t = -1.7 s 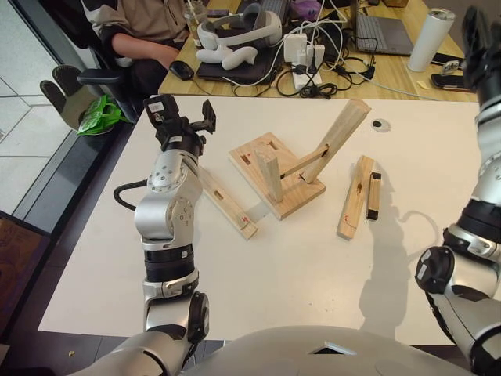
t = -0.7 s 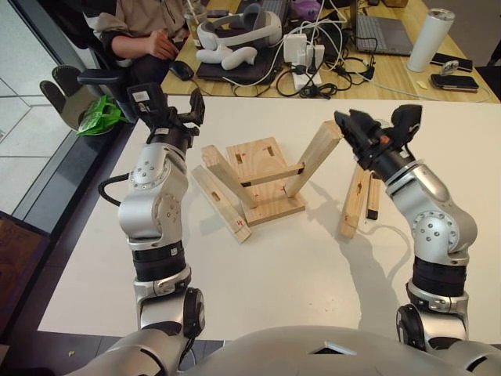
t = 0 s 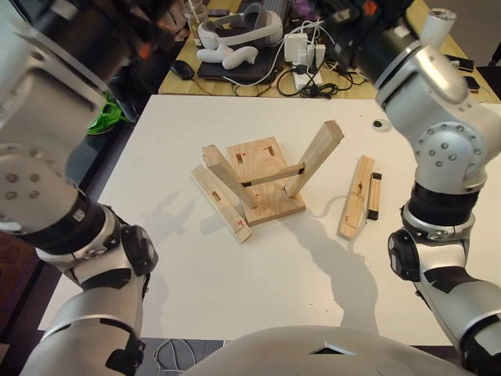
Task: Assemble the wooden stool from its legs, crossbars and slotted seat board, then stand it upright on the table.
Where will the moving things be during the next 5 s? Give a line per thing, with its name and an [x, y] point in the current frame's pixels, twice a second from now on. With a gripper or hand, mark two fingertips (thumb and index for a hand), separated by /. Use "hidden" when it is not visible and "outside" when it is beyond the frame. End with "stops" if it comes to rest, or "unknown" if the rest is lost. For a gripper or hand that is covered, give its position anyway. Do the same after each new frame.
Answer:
wooden seat board with two legs attached: [272, 173] [272, 173] [273, 173] [295, 155] [295, 155] [300, 151] [318, 146] [342, 143] [342, 143] [312, 139] [315, 141]
left gripper: outside outside [278, 77]/[283, 76] [112, 110]/[152, 105] [174, 112]/[211, 111] [239, 133]/[261, 138] [252, 142]/[268, 150] [271, 137]/[286, 144] [266, 128]/[282, 134] [276, 124]/[291, 129] [272, 126]/[288, 133]
right gripper: outside outside [265, 171]/[269, 162] [380, 150]/[387, 148] [297, 210]/[301, 204] [271, 170]/[277, 165] [292, 158]/[299, 154] [322, 159]/[328, 157] [333, 168]/[338, 165] [292, 175]/[296, 172] [336, 147]/[340, 144]
hand on the left: outside outside [193, 25]/[200, 30] [194, 23]/[200, 29] [192, 26]/[197, 32] [191, 24]/[196, 30] [192, 23]/[197, 30] [193, 23]/[199, 30] [191, 23]/[197, 29] [185, 25]/[189, 33] [183, 22]/[188, 31]

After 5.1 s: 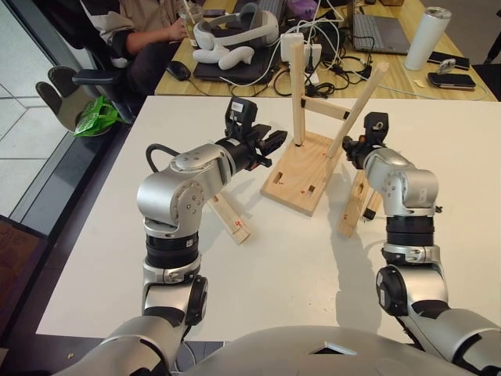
wooden leg marked 3: [358, 197] [358, 197] [358, 197] [358, 197] [354, 196] [346, 191] [341, 190] stops
short crossbar with black ends: [377, 198] [378, 198] [378, 198] [379, 198] [378, 198] [374, 196] [356, 185] [331, 168] [306, 152] [279, 145] [251, 140]
left gripper: [272, 127]/[287, 133] [252, 140]/[268, 144] [233, 153]/[248, 156] [219, 162]/[235, 164] [222, 160]/[237, 162] [221, 158]/[235, 160] [237, 151]/[249, 153] [264, 141]/[274, 142] [292, 131]/[299, 131] [272, 126]/[280, 128] [241, 124]/[250, 126]
right gripper: [344, 142]/[348, 139] [367, 162]/[372, 158] [389, 183]/[396, 178] [399, 200]/[408, 193] [373, 196]/[388, 195] [364, 193]/[380, 196] [349, 186]/[363, 185] [325, 173]/[339, 168] [301, 160]/[314, 151] [306, 146]/[325, 131] [318, 131]/[344, 112]
hand on the left: [183, 22]/[188, 31] [185, 26]/[188, 33] [186, 30]/[189, 35] [187, 33]/[189, 37] [186, 36]/[188, 39] [185, 37]/[188, 40] [185, 37]/[188, 40] [185, 37]/[188, 40] [185, 37]/[188, 40] [182, 34]/[187, 38] [180, 30]/[185, 37]

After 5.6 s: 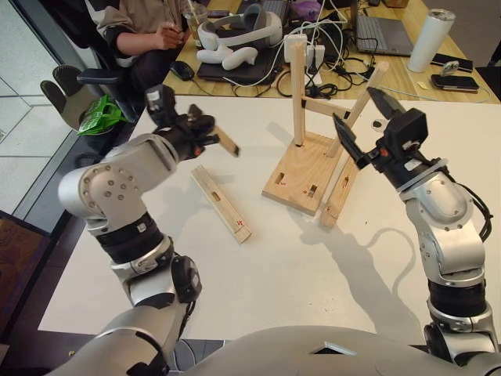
wooden leg marked 4: [222, 204] [232, 201] [242, 199] [248, 197] [248, 197] [248, 197] [238, 198] stops
short crossbar with black ends: [217, 134] [217, 145] [217, 156] [220, 163] [228, 167] [236, 170] [227, 172] stops
left gripper: [203, 121]/[214, 123] [206, 134]/[217, 136] [210, 148]/[220, 148] [215, 158]/[225, 157] [223, 160]/[233, 160] [231, 162]/[241, 162] [221, 163]/[231, 164] [219, 166]/[229, 167] [205, 120]/[218, 118] [205, 116]/[217, 113] [210, 127]/[219, 124]
right gripper: [333, 114]/[368, 88] [340, 114]/[375, 93] [347, 115]/[382, 98] [349, 117]/[384, 102] [344, 120]/[379, 104] [339, 122]/[373, 107] [339, 122]/[372, 107] [339, 123]/[373, 107] [338, 123]/[371, 107] [343, 120]/[378, 109] [350, 117]/[387, 111]

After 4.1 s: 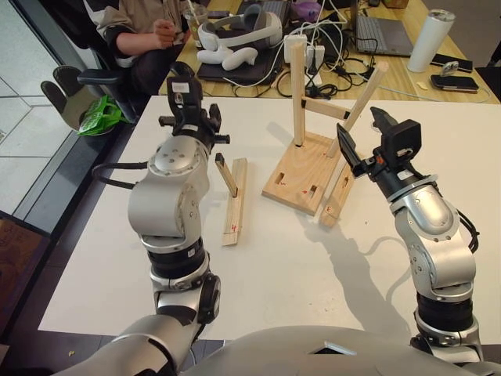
wooden leg marked 4: [236, 201] [236, 201] [236, 201] [236, 201] [236, 201] [236, 201] [229, 197] [227, 196] [224, 194] [218, 190] [213, 186]
short crossbar with black ends: [227, 175] [227, 175] [227, 176] [227, 175] [227, 174] [227, 175] [207, 186] [200, 190] [196, 188] [190, 185] [184, 182]
left gripper: [201, 108]/[215, 105] [206, 119]/[217, 115] [211, 129]/[219, 126] [215, 127]/[222, 125] [186, 52]/[193, 50] [217, 130]/[224, 128] [187, 141]/[195, 140] [196, 178]/[208, 177] [208, 202]/[223, 202] [207, 207]/[219, 207] [205, 211]/[216, 211]
right gripper: [337, 123]/[371, 107] [345, 120]/[380, 109] [352, 116]/[389, 111] [354, 117]/[391, 114] [357, 115]/[395, 112] [355, 116]/[393, 112] [357, 116]/[394, 113] [362, 116]/[400, 114] [364, 112]/[403, 110] [362, 106]/[401, 103] [360, 99]/[399, 96]
hand on the left: [171, 23]/[175, 31] [177, 29]/[182, 36] [183, 35]/[188, 42] [184, 32]/[189, 39] [183, 32]/[188, 38] [184, 34]/[189, 42] [183, 31]/[188, 39] stops

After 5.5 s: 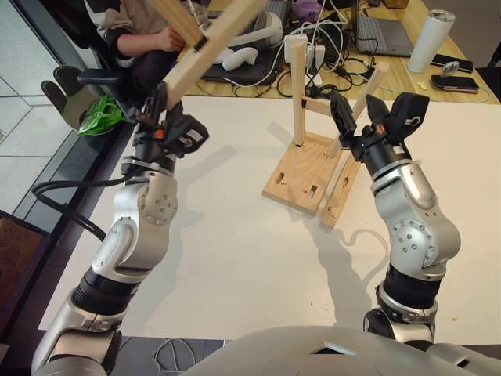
wooden leg marked 4: [213, 44] [244, 46] [274, 48] [290, 53] [293, 57] [301, 67] [328, 93] [355, 119] [336, 143] [313, 164] [317, 168]
short crossbar with black ends: [175, 14] [214, 11] [252, 9] [275, 13] [284, 17] [276, 44] [249, 113] [222, 183] [217, 197] [217, 195] [220, 185]
left gripper: [163, 83]/[177, 96] [190, 77]/[202, 92] [216, 70]/[227, 89] [232, 70]/[242, 91] [237, 70]/[246, 94] [222, 74]/[235, 97] [191, 93]/[215, 103] [160, 112]/[194, 110] [169, 132]/[203, 129] [183, 143]/[215, 140] [176, 111]/[216, 110]
right gripper: [333, 90]/[368, 95] [335, 61]/[366, 55] [337, 31]/[363, 16] [347, 23]/[365, 0] [359, 27]/[369, 0] [368, 37]/[374, 11] [380, 62]/[382, 39] [391, 86]/[391, 67] [374, 111]/[372, 94] [354, 132]/[352, 118] [353, 137]/[352, 124]
hand on the left: [179, 31]/[185, 40] [181, 31]/[186, 39] [183, 31]/[187, 38] [183, 31]/[188, 38] [183, 31]/[188, 38] [182, 29]/[187, 37] [178, 26]/[185, 35] [175, 22]/[183, 34] [158, 66]/[160, 80] [150, 119]/[145, 133] [191, 163]/[188, 174]
hand on the right: outside outside outside outside outside outside outside outside outside [154, 80]/[159, 91] [241, 90]/[247, 114]

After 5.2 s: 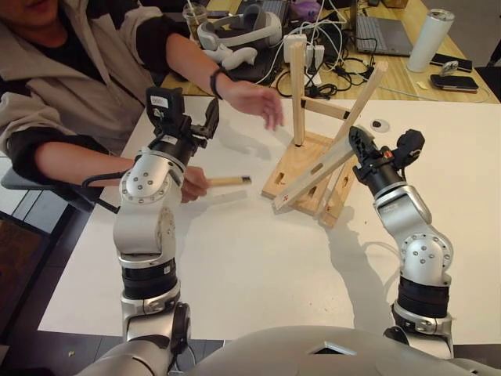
wooden leg marked 4: [319, 169] [314, 158] [312, 154] [319, 148] [335, 148] [345, 147] [351, 144] [355, 149] [352, 155] [350, 153] [354, 151]
short crossbar with black ends: [222, 182] [279, 154] [283, 147] [285, 144] [294, 146] [303, 145] [314, 136] [319, 140] [313, 157] [311, 159] [312, 162]
left gripper: [173, 99]/[216, 98] [176, 92]/[220, 90] [179, 91]/[223, 89] [178, 95]/[223, 94] [175, 101]/[218, 100] [174, 101]/[218, 100] [174, 98]/[218, 98] [168, 99]/[212, 98] [161, 100]/[205, 99] stops
right gripper: [353, 139]/[352, 127] [344, 128]/[341, 115] [341, 125]/[338, 112] [349, 117]/[346, 104] [363, 119]/[358, 106] [371, 119]/[365, 105] [378, 115]/[376, 101] [380, 120]/[380, 107] [374, 124]/[364, 113] [372, 125]/[360, 115] [375, 147]/[349, 145]
hand on the left: [207, 180]/[205, 190] [264, 148]/[275, 151] [274, 147]/[288, 142] [189, 129]/[199, 130] [141, 100]/[144, 108] [155, 86]/[154, 94] [163, 78]/[160, 86] [140, 84]/[138, 94] [105, 99]/[106, 110] [108, 105]/[110, 116] [109, 104]/[112, 116]
hand on the right: [276, 94]/[282, 123] [318, 132]/[328, 154] [316, 134]/[325, 158] [174, 92]/[170, 103] [138, 55]/[132, 60] outside outside outside outside outside outside

